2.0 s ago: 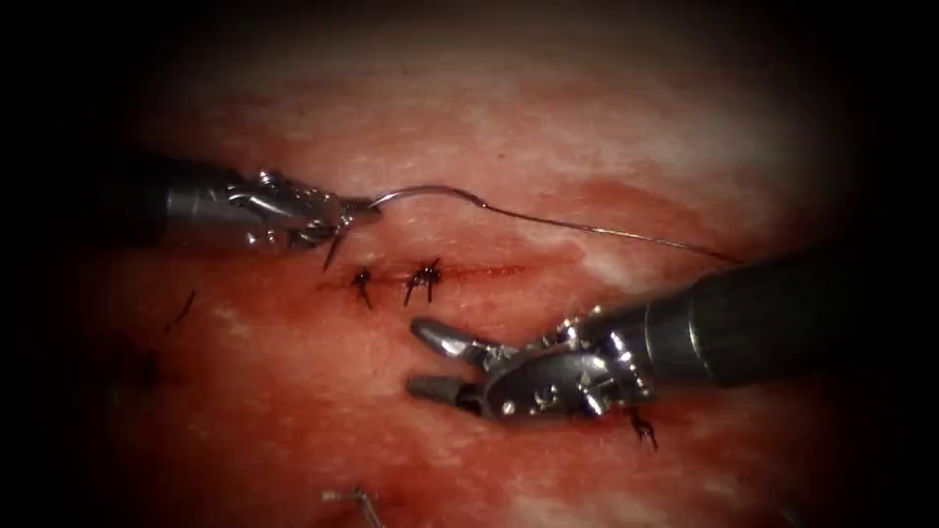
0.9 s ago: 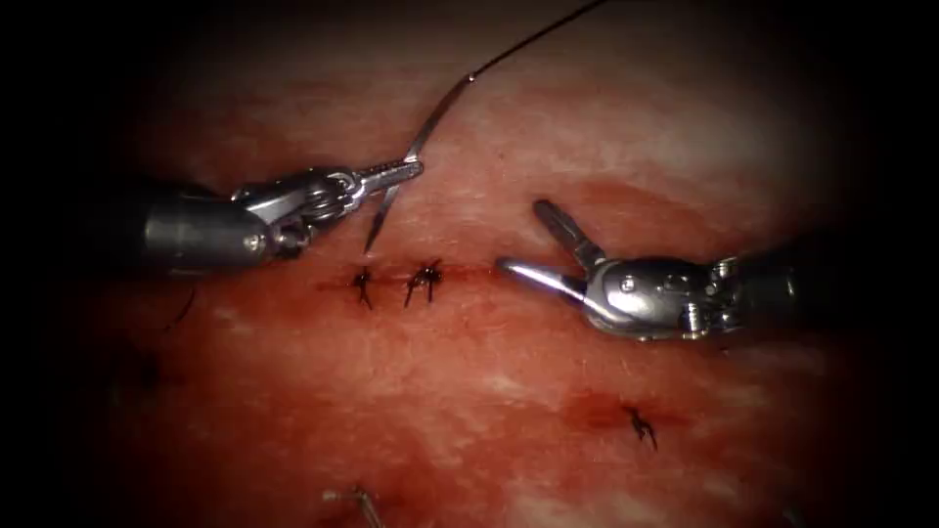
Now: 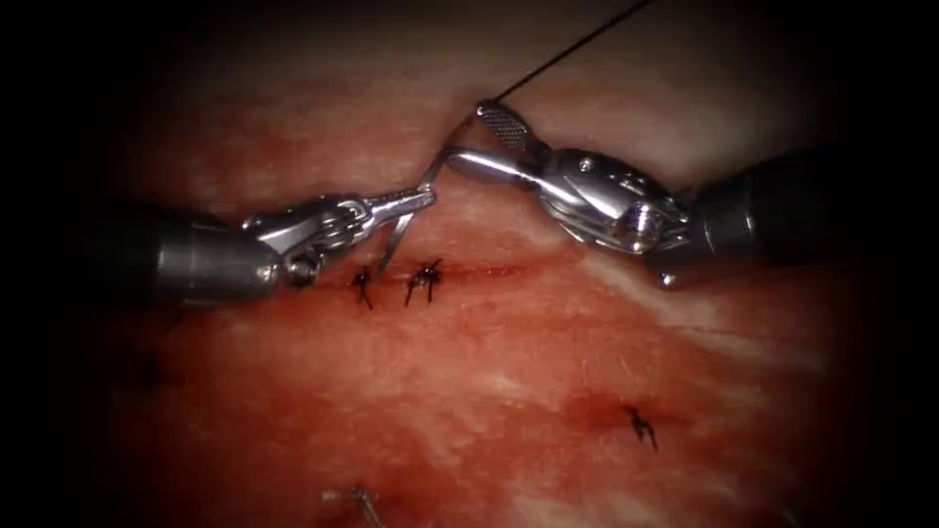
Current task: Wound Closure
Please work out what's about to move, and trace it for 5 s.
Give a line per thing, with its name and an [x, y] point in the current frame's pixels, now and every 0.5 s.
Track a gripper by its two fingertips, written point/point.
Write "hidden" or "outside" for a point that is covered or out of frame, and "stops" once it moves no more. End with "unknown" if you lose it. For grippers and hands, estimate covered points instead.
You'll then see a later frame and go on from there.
curved suture needle: [427, 183] [427, 188] [427, 188] [458, 198] [489, 209] [511, 202] [510, 199] [505, 203] [499, 215] stops
black suture thread: [568, 50] [566, 54] [571, 54] [603, 64] [636, 74] [655, 85] [645, 131] [624, 188] [624, 227] [634, 239] [634, 252]
left gripper: [431, 189]/[434, 198] [433, 191]/[437, 201] [433, 189]/[437, 199] [427, 173]/[432, 223] [421, 157]/[426, 247] [439, 208]/[429, 272] [471, 284]/[472, 348] [501, 307]/[508, 369] [498, 325]/[504, 388] stops
right gripper: [480, 106]/[445, 155] [459, 104]/[428, 155] [445, 111]/[418, 160] [469, 124]/[451, 160] [493, 136]/[484, 161] [508, 133]/[503, 154] [496, 138]/[493, 164] [487, 153]/[484, 179] [481, 170]/[478, 194] stops

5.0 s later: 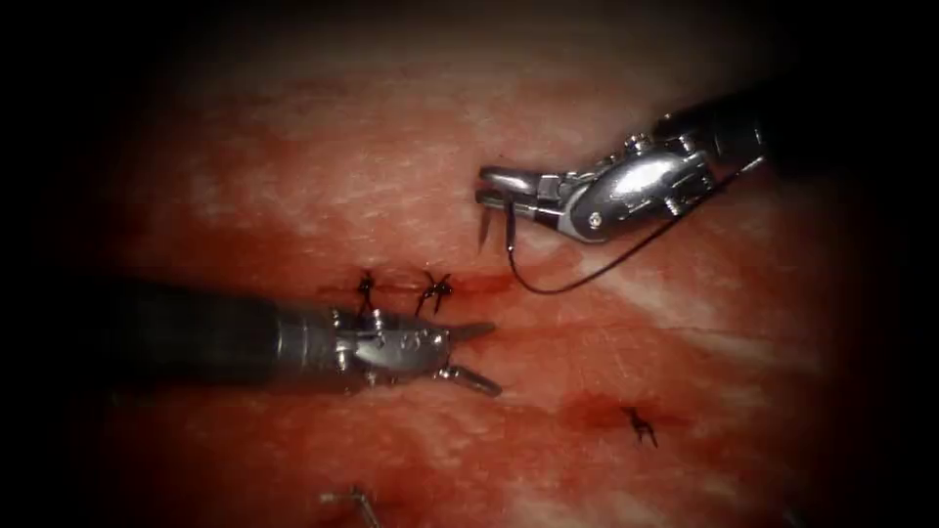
curved suture needle: [494, 214] [486, 230] [469, 264] [470, 287] [471, 310] [473, 316] [473, 301] [470, 326] [489, 304] [508, 260] [510, 249]
black suture thread: [634, 252] [621, 268] [619, 315] [634, 381] [650, 446] [655, 456] [637, 368] [615, 375] [603, 410] [566, 426] [576, 409]
left gripper: [494, 327]/[500, 392] [493, 327]/[497, 392] [486, 326]/[491, 389] [483, 325]/[489, 388] stops
right gripper: [480, 172]/[475, 195] [469, 186]/[467, 210] [452, 220]/[449, 242] [450, 248]/[447, 269] [449, 276]/[446, 296] [454, 282]/[451, 304] [455, 258]/[451, 282] [449, 293]/[446, 313] [471, 272]/[468, 294] [489, 224]/[486, 246] [490, 212]/[487, 234]

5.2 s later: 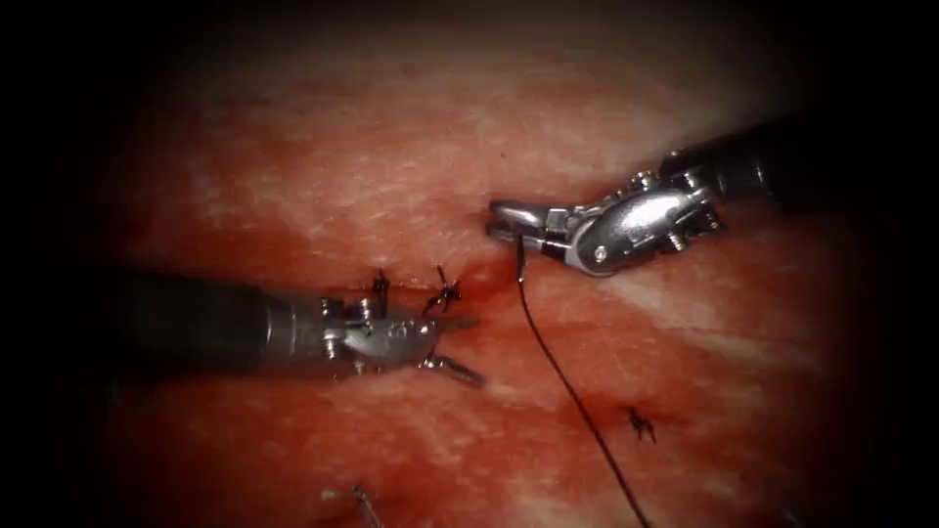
curved suture needle: [511, 246] [515, 239] [516, 232] [501, 215] [486, 203] [479, 212] [477, 241] [476, 270] [480, 300] [481, 294] [479, 275]
black suture thread: [578, 406] [588, 403] [626, 392] [711, 314] [640, 162] [521, 62] [504, 74] [486, 86] [555, 64] [544, 69] [497, 86]
right gripper: [490, 207]/[487, 230] [495, 197]/[491, 222] [497, 190]/[493, 214] [486, 164]/[482, 187] [469, 142]/[466, 163] [457, 150]/[454, 169] [452, 185]/[449, 202] [447, 220]/[444, 235] [449, 242]/[451, 274] [475, 229]/[480, 269] [500, 208]/[505, 248]

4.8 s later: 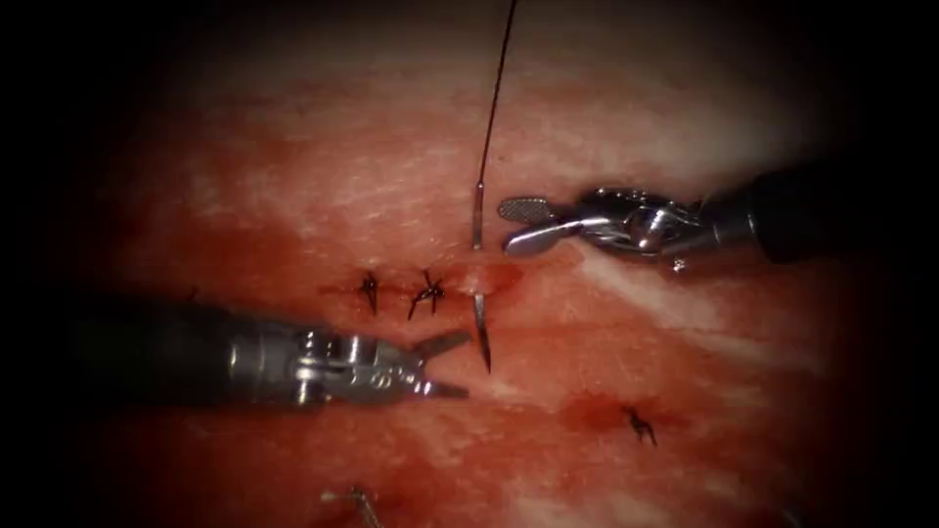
curved suture needle: [478, 276] [479, 275] [480, 273] [479, 269] [477, 273] [485, 319] [486, 287] [487, 269] [487, 261] [496, 268] [493, 266]
black suture thread: [497, 87] [497, 86] [497, 85] [494, 86] [479, 97] [479, 131] [474, 128] [465, 133] [453, 146] stops
left gripper: [468, 336]/[468, 395] [478, 321]/[477, 380] [488, 305]/[485, 365] [497, 302]/[494, 353] [508, 323]/[508, 342] [513, 356]/[513, 378] [510, 348]/[509, 375] [514, 340]/[513, 367] [522, 333]/[522, 356] [532, 341]/[531, 364] [529, 340]/[528, 362]
right gripper: [499, 208]/[505, 248] [501, 209]/[507, 248] [502, 209]/[508, 249] [503, 213]/[509, 253] [503, 220]/[510, 261] [505, 230]/[511, 272] [516, 249]/[522, 297] [525, 248]/[530, 292] [533, 235]/[536, 267] [512, 227]/[514, 251] [489, 231]/[489, 253]

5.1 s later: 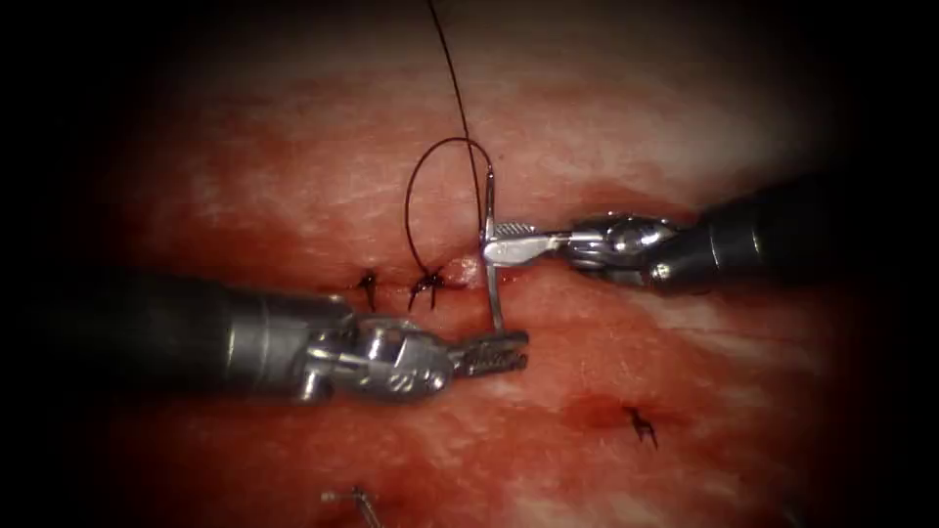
curved suture needle: [491, 265] [499, 269] [506, 272] [510, 276] [514, 279] [517, 282] [519, 276] [511, 258] [499, 238] [491, 234] [486, 254]
black suture thread: [450, 153] [453, 153] [456, 153] [463, 154] [470, 157] [478, 159] [480, 162] [477, 166] [460, 170] [454, 180] [417, 226]
left gripper: [528, 339]/[527, 361] [513, 321]/[513, 375] [498, 303]/[499, 390] [490, 288]/[491, 360] [484, 274]/[484, 319] [478, 259]/[478, 278] [471, 271]/[469, 280] [469, 291]/[465, 297] [464, 306]/[459, 312] [459, 318]/[455, 324] [459, 324]/[455, 330]
right gripper: [484, 232]/[484, 254] [484, 234]/[484, 250] [484, 237]/[483, 247] [489, 232]/[488, 243] [496, 224]/[494, 238] [502, 217]/[501, 234] [507, 207]/[504, 224] [501, 191]/[498, 209] [497, 169]/[493, 187] [492, 162]/[487, 181] [476, 190]/[471, 211]

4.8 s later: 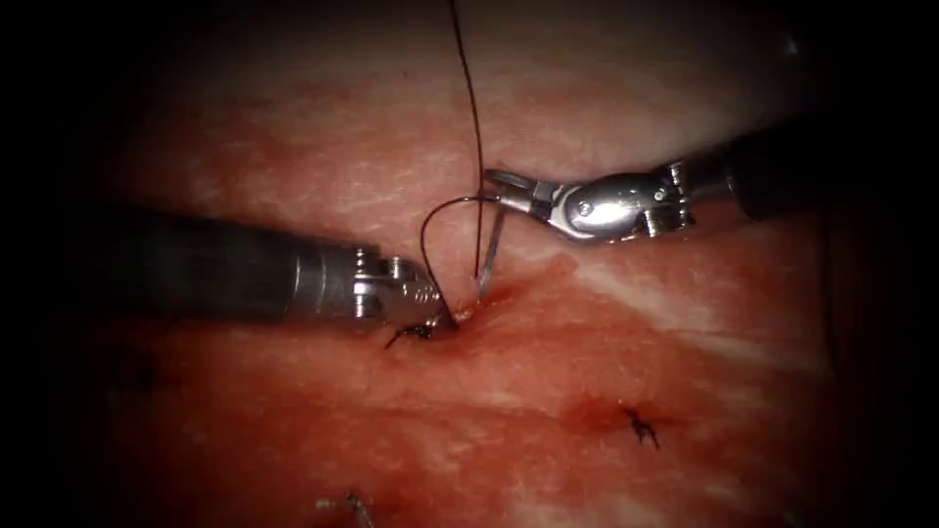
curved suture needle: [491, 245] [477, 268] [481, 268] [481, 263] [481, 258] [482, 253] [483, 248] [481, 249] [480, 251] [475, 261] [472, 271]
black suture thread: [464, 192] [346, 276] [268, 235] [333, 214] [398, 193] [445, 166] [465, 131] [459, 147] [453, 164] [448, 163] [445, 166]
left gripper: [459, 324]/[455, 330] [459, 324]/[455, 330] [449, 311]/[445, 321] [462, 334]/[459, 344] [475, 357]/[473, 366] [483, 369]/[482, 378] [484, 365]/[483, 373] [485, 364]/[483, 371] [486, 362]/[483, 370] [481, 365]/[478, 373] [477, 370]/[474, 375]
right gripper: [486, 173]/[481, 194] [461, 214]/[455, 236] [464, 213]/[459, 236] [465, 208]/[461, 230] [467, 203]/[463, 224] [468, 197]/[463, 217] [467, 191]/[462, 211] [462, 186]/[459, 205] [458, 180]/[455, 199] [452, 192]/[450, 208] [449, 205]/[446, 220]

